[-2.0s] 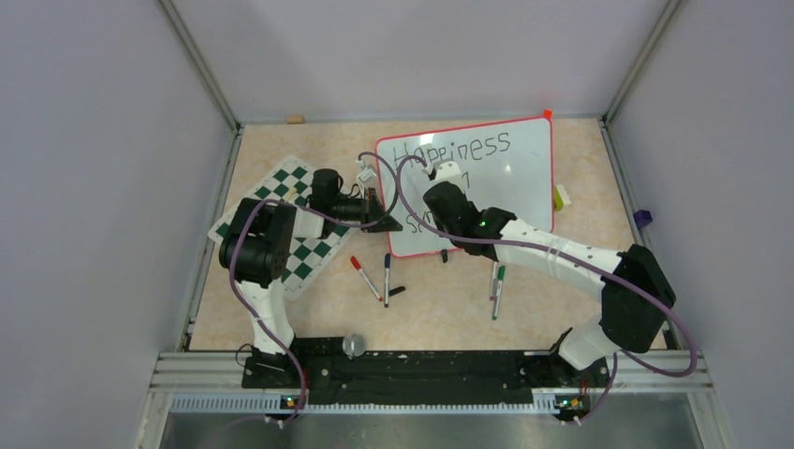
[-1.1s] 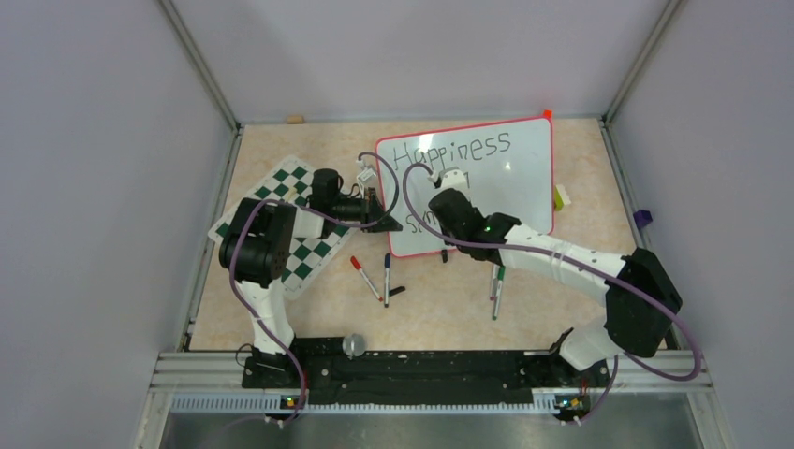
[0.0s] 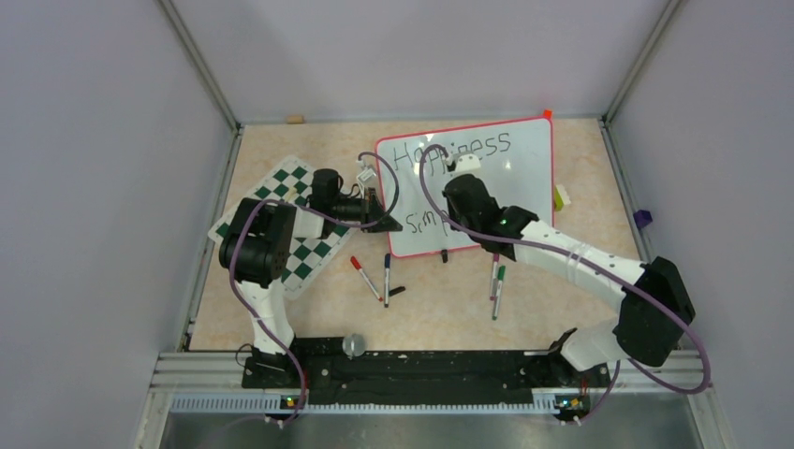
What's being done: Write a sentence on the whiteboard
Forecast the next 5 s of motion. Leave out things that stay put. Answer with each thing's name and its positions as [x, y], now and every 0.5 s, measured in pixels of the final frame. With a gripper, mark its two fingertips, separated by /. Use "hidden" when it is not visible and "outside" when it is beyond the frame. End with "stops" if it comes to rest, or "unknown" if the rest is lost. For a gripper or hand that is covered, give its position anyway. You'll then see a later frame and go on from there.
robot's right gripper: [455, 209]/[458, 208] [457, 206]/[460, 206] [461, 221]/[463, 221] [463, 217]/[465, 217] [463, 209]/[466, 209] [468, 207]/[471, 207] [467, 212]/[469, 212] [464, 215]/[467, 215] [467, 223]/[469, 223] [475, 213]/[477, 213] [478, 210]/[480, 210]

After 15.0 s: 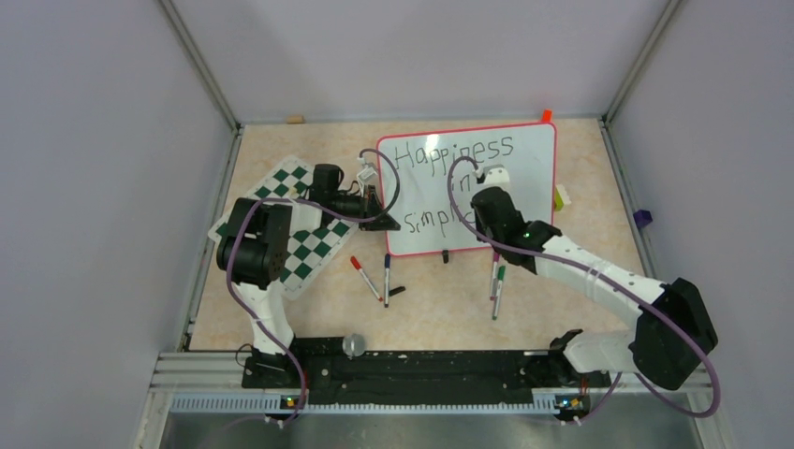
robot's right gripper: [484, 221]/[486, 220] [487, 223]/[489, 223] [489, 215]/[492, 215] [493, 214]/[495, 214] [497, 211]/[500, 211] [495, 207]/[497, 206] [493, 211]/[496, 210] [497, 222]/[499, 222] [500, 216]/[502, 216] [505, 211]/[507, 211] [506, 211]/[508, 211]

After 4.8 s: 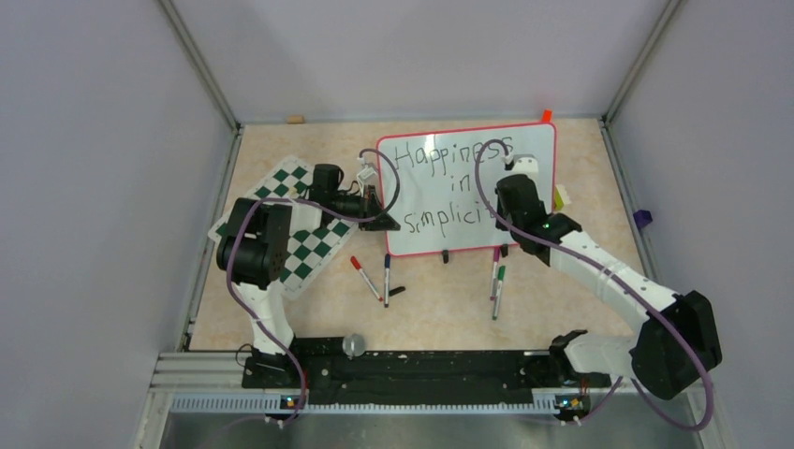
robot's left gripper: [399, 227]/[399, 228] [399, 227]/[399, 228] [399, 227]/[399, 228] [399, 227]/[399, 228] [399, 227]/[399, 228] [399, 237]/[400, 241] [394, 237]/[397, 246] [364, 231]/[375, 239] [322, 227]/[351, 234] [268, 247]/[298, 230] [260, 270]/[285, 246]
robot's right gripper: [505, 210]/[508, 210] [508, 218]/[511, 218] [510, 210]/[513, 210] [511, 215]/[514, 215] [506, 228]/[508, 228] [509, 218]/[512, 218] [510, 217]/[512, 217] [511, 214]/[513, 214] [509, 211]/[511, 211] stops

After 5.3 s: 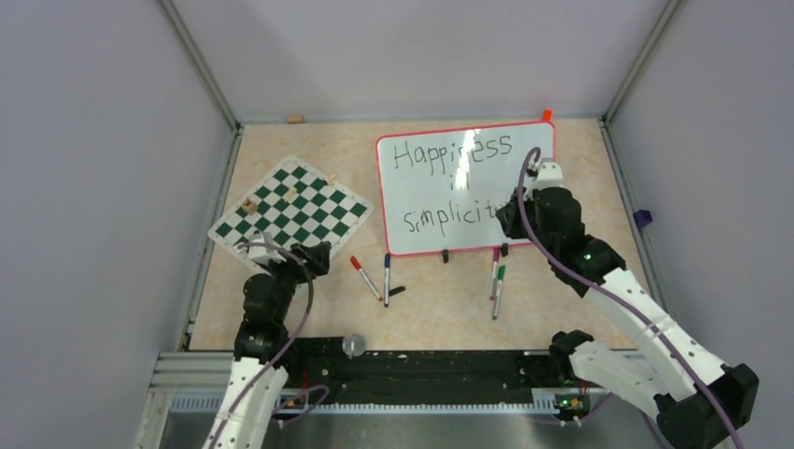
black-ink marker: [510, 216] [506, 228] [518, 230] [508, 238] [480, 252] [453, 265] [444, 269] [440, 271] [441, 273] [436, 282] [427, 293]
black marker cap: [397, 290] [397, 290] hidden hidden hidden [404, 283] [406, 282] [407, 280] [405, 280] [403, 292] [402, 307]
robot's left gripper: [301, 249]/[327, 242] [389, 265]/[407, 280] [390, 276]/[404, 288] [391, 286]/[403, 296] [406, 293]/[406, 293] [404, 284]/[404, 284] [405, 283]/[405, 283] [406, 283]/[406, 283] [405, 281]/[405, 281] [408, 290]/[408, 290] [403, 308]/[403, 308]
robot's right gripper: [501, 211]/[503, 211] [493, 227]/[496, 226] [515, 221]/[517, 221] [513, 222]/[515, 222] [495, 234]/[498, 234] [446, 264]/[447, 263] [435, 269]/[436, 269] [430, 271]/[432, 271] [430, 275]/[431, 274] [430, 282]/[431, 281] [418, 299]/[420, 298]

